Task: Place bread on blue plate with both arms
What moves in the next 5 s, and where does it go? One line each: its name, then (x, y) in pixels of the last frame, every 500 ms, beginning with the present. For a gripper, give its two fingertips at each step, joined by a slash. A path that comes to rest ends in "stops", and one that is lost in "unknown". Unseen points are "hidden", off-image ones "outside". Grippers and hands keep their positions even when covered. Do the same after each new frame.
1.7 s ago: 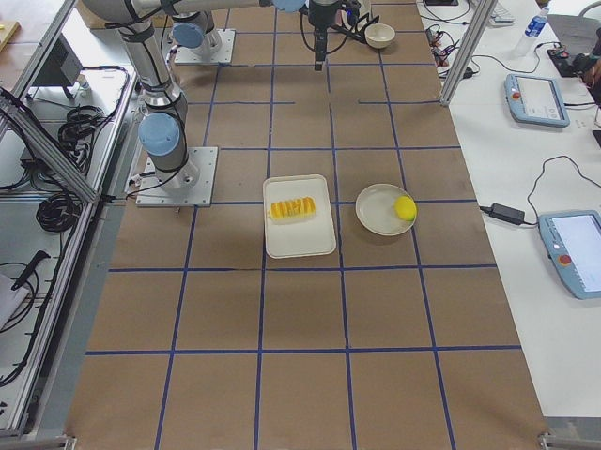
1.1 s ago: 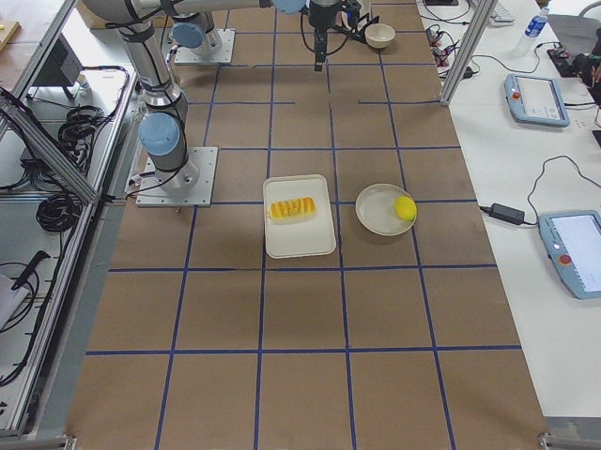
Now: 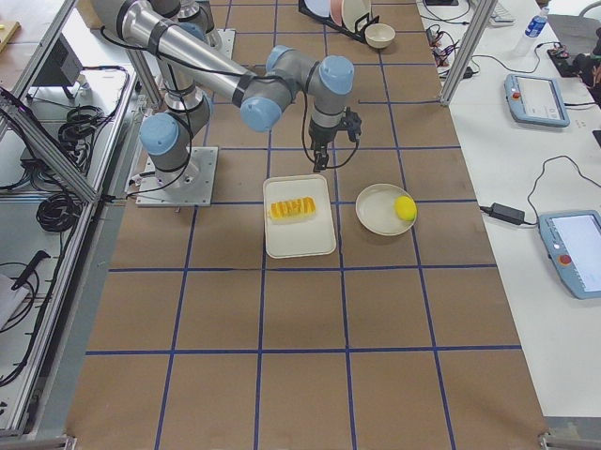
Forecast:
yellow ridged bread: (292, 208) (292, 208) (292, 208) (292, 208) (292, 208) (294, 207) (297, 205) (304, 196) (316, 167) (328, 138) (324, 117)
robot's right gripper: (314, 149)/(317, 170) (301, 179)/(306, 200) (294, 190)/(299, 210) (291, 196)/(296, 217) (290, 197)/(294, 217) (290, 206)/(291, 211) (294, 207)/(294, 209) (305, 199)/(306, 202) (321, 181)/(321, 183) (328, 140)/(329, 142) (328, 105)/(328, 108)

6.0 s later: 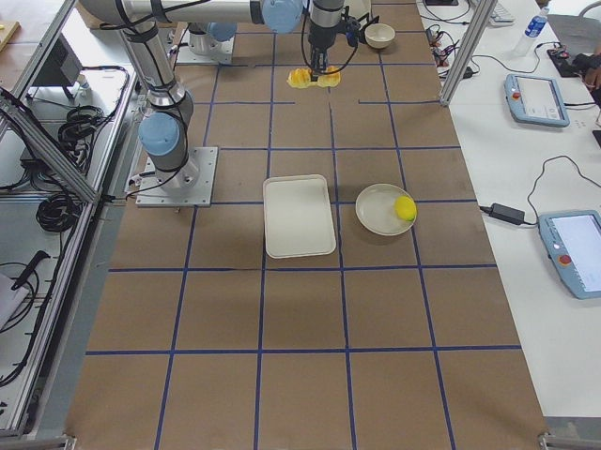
blue plate: hidden hidden hidden hidden hidden hidden hidden (323, 84) (324, 98) stops
robot's left gripper: outside outside outside outside outside (322, 4)/(321, 4) (328, 46)/(328, 46) (335, 73)/(335, 73) (343, 78)/(341, 80) (350, 33)/(343, 42) outside

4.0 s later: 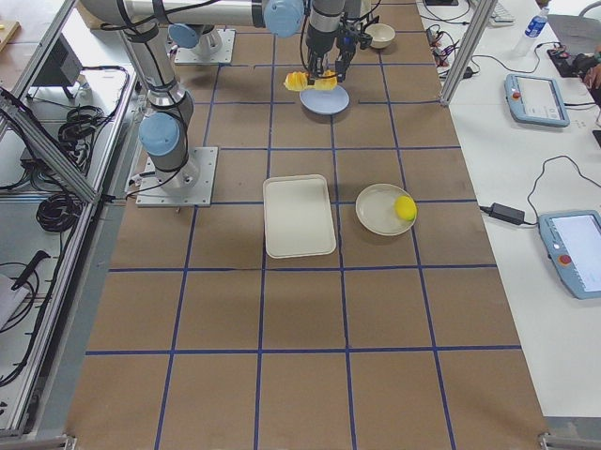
yellow ridged bread: (311, 82) (315, 82) (320, 82) (321, 85) (320, 88) (320, 91) (319, 92) (317, 94) stops
robot's left gripper: (342, 79)/(341, 80) (350, 37)/(343, 46) outside outside stops
robot's right gripper: (310, 82)/(310, 84) (312, 82)/(312, 84) (320, 82)/(320, 84) (322, 88)/(322, 90) (320, 89)/(320, 91) (318, 92)/(318, 94) (318, 93)/(318, 95) (316, 93)/(316, 98) (316, 87)/(315, 102) (326, 78)/(325, 95) (349, 73)/(347, 93)

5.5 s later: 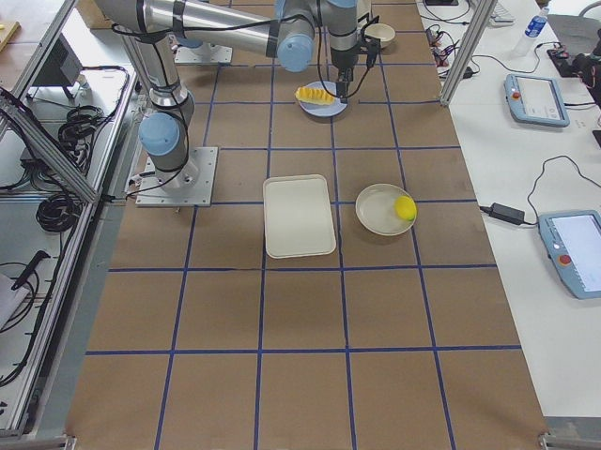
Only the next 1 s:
robot's right gripper: (349, 81)/(344, 102) (320, 70)/(316, 90) (308, 57)/(306, 76)

